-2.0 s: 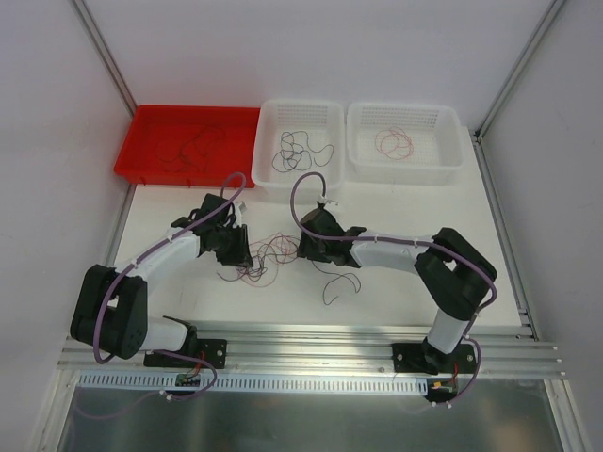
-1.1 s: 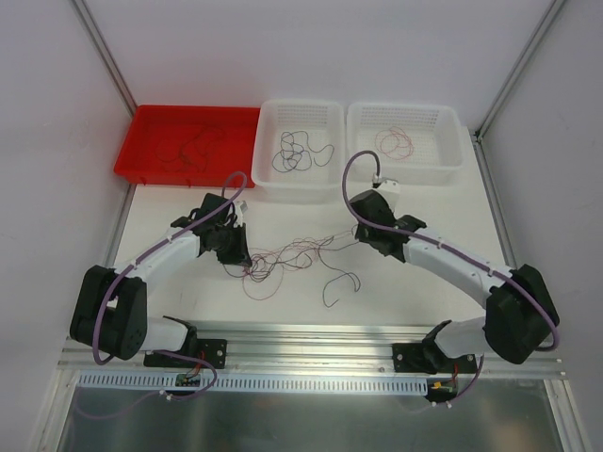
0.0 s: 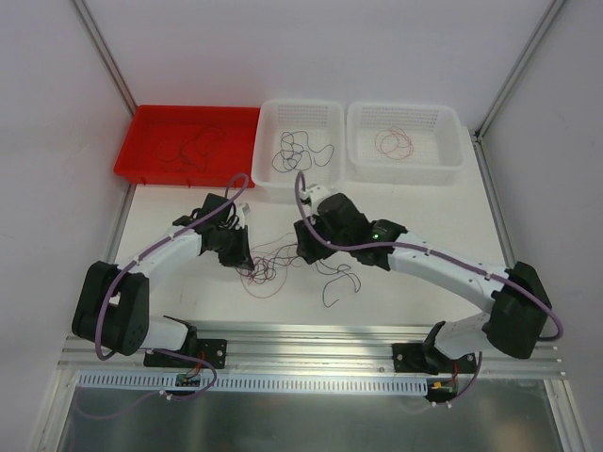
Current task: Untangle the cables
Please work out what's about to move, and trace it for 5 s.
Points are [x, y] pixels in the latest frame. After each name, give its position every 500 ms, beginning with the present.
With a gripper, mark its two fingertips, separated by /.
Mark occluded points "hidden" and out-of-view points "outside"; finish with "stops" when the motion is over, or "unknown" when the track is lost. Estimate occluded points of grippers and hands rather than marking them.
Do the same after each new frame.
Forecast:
thin dark brown cable: [292, 260] [290, 261] [290, 261] [291, 260] [299, 245] [348, 234] [406, 227] [360, 257] [328, 265] [319, 268] [318, 262]
robot's left gripper: [253, 267]/[254, 267] [256, 266]/[257, 266] [258, 267]/[259, 267] [257, 267]/[258, 267] [253, 266]/[254, 266] [248, 267]/[249, 267] [232, 262]/[246, 262] [226, 239]/[256, 243] [260, 230]/[282, 252] [296, 251]/[307, 271] [305, 256]/[305, 257]
robot's right gripper: [297, 252]/[312, 243] [263, 270]/[273, 257] [261, 280]/[269, 270] [272, 276]/[272, 276] [312, 230]/[312, 230] [411, 204]/[411, 204] [422, 208]/[422, 208] [351, 228]/[351, 228] [314, 250]/[314, 250] [307, 256]/[307, 256] [318, 257]/[321, 254]

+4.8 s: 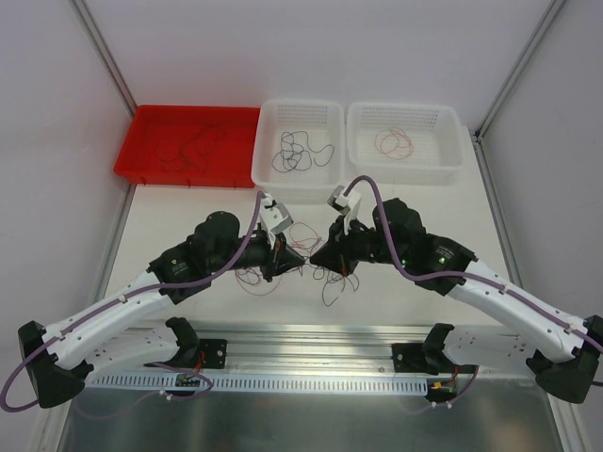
thin dark brown cable: [320, 269] [313, 247] [283, 184] [222, 190] [209, 158] [204, 144] [207, 156] stops
robot's left gripper: [304, 258]/[305, 259] [302, 230]/[303, 231] [268, 162]/[269, 162] [210, 149]/[211, 149] [177, 97]/[178, 96] [184, 115]/[210, 110] [189, 167]/[223, 162] [219, 242]/[248, 240] [230, 254]/[258, 255] stops
robot's right gripper: [311, 259]/[311, 259] [342, 254]/[367, 233] [365, 256]/[398, 242] [348, 269]/[378, 259] [338, 271]/[367, 263] [337, 273]/[366, 265] [331, 273]/[360, 264] [316, 273]/[342, 264] [301, 250]/[317, 241] [282, 250]/[292, 241] [292, 240]/[292, 240]

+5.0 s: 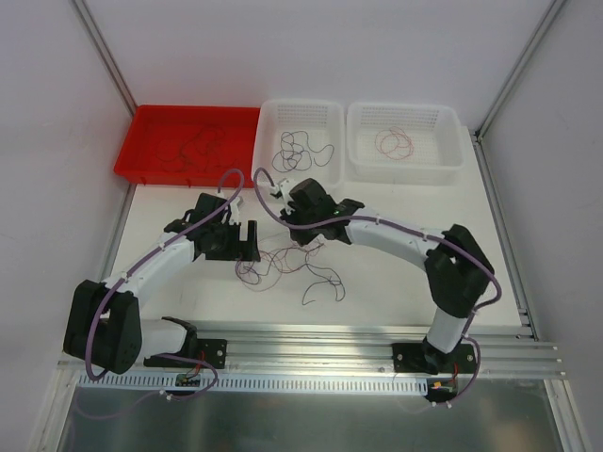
long orange-red cable: [280, 257] [296, 227] [333, 206] [372, 203] [367, 225] [374, 233] [375, 235] [364, 234] [362, 252] [363, 269] [362, 269]
long dark purple cable: [290, 270] [292, 271] [301, 272] [328, 273] [340, 275] [343, 275] [316, 275] [291, 266] [300, 268] stops
short orange-red cable: [268, 262] [274, 260] [288, 258] [321, 257] [336, 261] [341, 262] [303, 259] [258, 239] [282, 247] [288, 249] [288, 249]
robot's left gripper: [231, 257]/[260, 258] [232, 258]/[260, 258] [232, 259]/[260, 259] [236, 262]/[265, 261] [296, 261]/[328, 263] [309, 261]/[337, 260] [275, 254]/[290, 252] [211, 236]/[231, 230] [196, 246]/[223, 240] [226, 254]/[258, 250] [258, 247]/[288, 246]
robot's right gripper: [293, 236]/[293, 236] [327, 163]/[327, 163] [390, 140]/[390, 140] [433, 138]/[433, 138] [406, 189]/[406, 189] [429, 207]/[429, 207] [458, 210]/[458, 210] [481, 212]/[481, 212] [465, 234]/[465, 234] [407, 246]/[438, 246] [349, 232]/[367, 228]

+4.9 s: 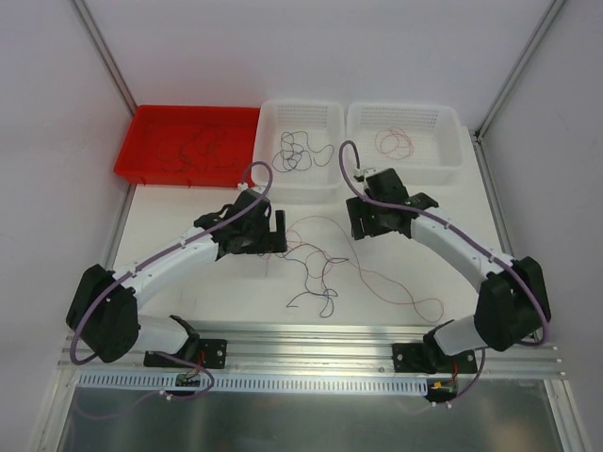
long orange-red cable: [362, 269] [362, 269] [362, 266] [360, 232] [397, 235] [379, 253] [359, 270] [357, 268] [353, 266] [348, 256] [397, 239]
long dark purple cable: [301, 268] [301, 268] [301, 268] [298, 271] [270, 269] [257, 268] [244, 267] [240, 265] [239, 265] [235, 268] [228, 269]
short orange-red cable: [288, 249] [288, 249] [288, 250] [294, 250] [272, 250] [259, 252] [245, 254] [244, 254] [243, 254] [233, 253] [228, 258]
robot's left gripper: [256, 248]/[286, 247] [266, 250]/[293, 248] [269, 253]/[281, 252] [262, 250]/[270, 249] [242, 249]/[243, 248] [217, 246]/[217, 246] [224, 243]/[225, 243] [222, 242]/[223, 242] [221, 242]/[222, 242] [218, 243]/[219, 243] [212, 241]/[213, 241]
robot's right gripper: [354, 233]/[373, 228] [335, 230]/[347, 228] [346, 219]/[346, 219] [413, 174]/[413, 174] [471, 178]/[471, 178] [457, 191]/[465, 192] [355, 239]/[375, 230] [294, 286]/[305, 274] [283, 298]/[289, 292] [301, 262]/[301, 262] [384, 196]/[384, 196]

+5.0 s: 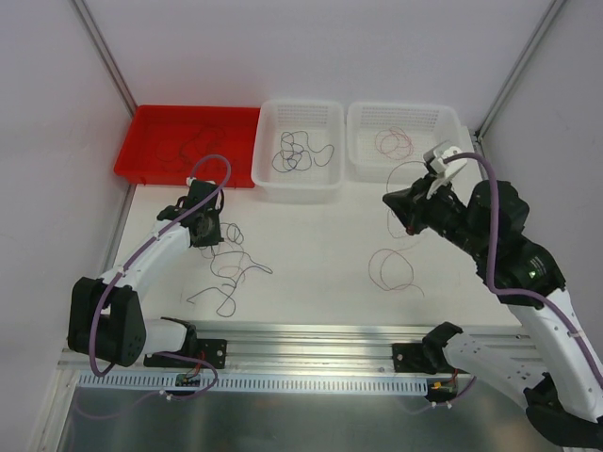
long orange-red cable: [398, 239] [398, 263] [399, 277] [401, 281] [404, 281] [399, 270] [412, 195] [423, 140] [420, 129] [407, 144] [403, 149]
long dark purple cable: [228, 269] [228, 269] [228, 269] [228, 269] [228, 269] [228, 269] [228, 269] [228, 269] [228, 269] [230, 269] [250, 273]
short orange-red cable: [228, 258] [228, 258] [228, 258] [228, 258] [228, 258] [228, 258] [228, 258] [228, 258] [228, 258] [230, 258] [248, 256]
robot's left gripper: [212, 241]/[213, 241] [213, 242]/[214, 242] [215, 243]/[217, 242] [217, 243]/[219, 243] [217, 243]/[219, 243] [218, 243]/[220, 243] [220, 244]/[222, 244] [222, 245]/[223, 244] [224, 248]/[226, 248] [225, 249]/[227, 248] [240, 253]/[242, 253]
robot's right gripper: [384, 196]/[384, 196] [389, 242]/[389, 242] [376, 273]/[398, 270] [368, 280]/[396, 276] [373, 281]/[384, 280] [384, 272]/[384, 272] [408, 171]/[408, 171] [438, 72]/[438, 72] [416, 81]/[428, 81] [400, 139]/[424, 143] [361, 191]/[386, 194]

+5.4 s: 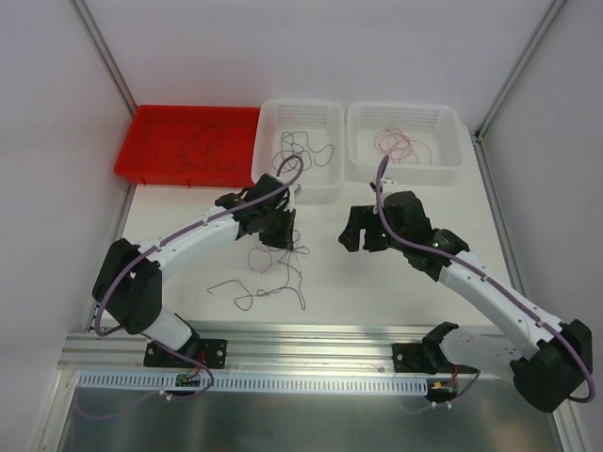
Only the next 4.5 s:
long dark purple cable: [271, 277] [285, 277] [285, 277] [285, 277] [285, 275] [290, 274] [293, 272] [300, 270] [310, 270] [311, 271]
short orange-red cable: [268, 254] [285, 246] [286, 244] [286, 243] [293, 239] [313, 235] [324, 234] [338, 236] [358, 243] [361, 246]
robot's left gripper: [290, 247]/[293, 248] [284, 248]/[308, 252] [259, 284]/[286, 283] [266, 285]/[292, 282] [270, 285]/[295, 284] [282, 272]/[305, 273] [299, 255]/[315, 257] [303, 245]/[303, 245] [264, 224]/[277, 226] [312, 233]/[331, 259]
robot's right gripper: [341, 237]/[365, 234] [350, 248]/[372, 247] [326, 249]/[344, 249] [305, 246]/[317, 247] [313, 236]/[313, 236] [333, 211]/[333, 211] [339, 216]/[339, 216] [361, 216]/[361, 216] [403, 215]/[403, 215] [382, 222]/[382, 222]

